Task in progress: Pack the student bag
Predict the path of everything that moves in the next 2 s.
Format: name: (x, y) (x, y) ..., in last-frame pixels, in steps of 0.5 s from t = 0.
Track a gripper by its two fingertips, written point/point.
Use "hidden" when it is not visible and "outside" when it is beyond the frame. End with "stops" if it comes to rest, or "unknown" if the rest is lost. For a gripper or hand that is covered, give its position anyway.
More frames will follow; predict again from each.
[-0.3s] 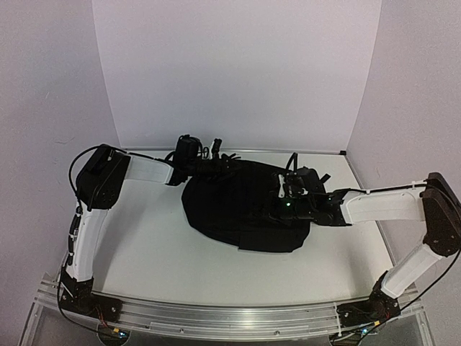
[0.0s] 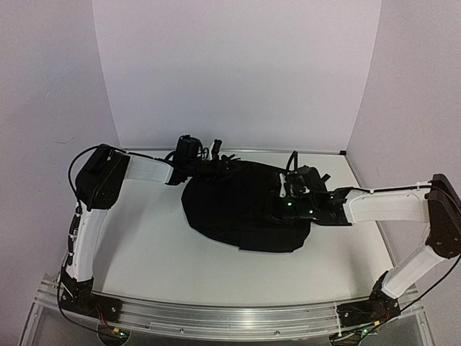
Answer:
left gripper: (241, 168)/(235, 161) (198, 153)/(184, 143) (120, 155)/(106, 145) (104, 183)/(93, 168) (99, 198)/(89, 181)
right gripper: (255, 216)/(256, 208) (280, 179)/(277, 170) (334, 170)/(330, 159) (349, 187)/(349, 169) (354, 197)/(357, 174)

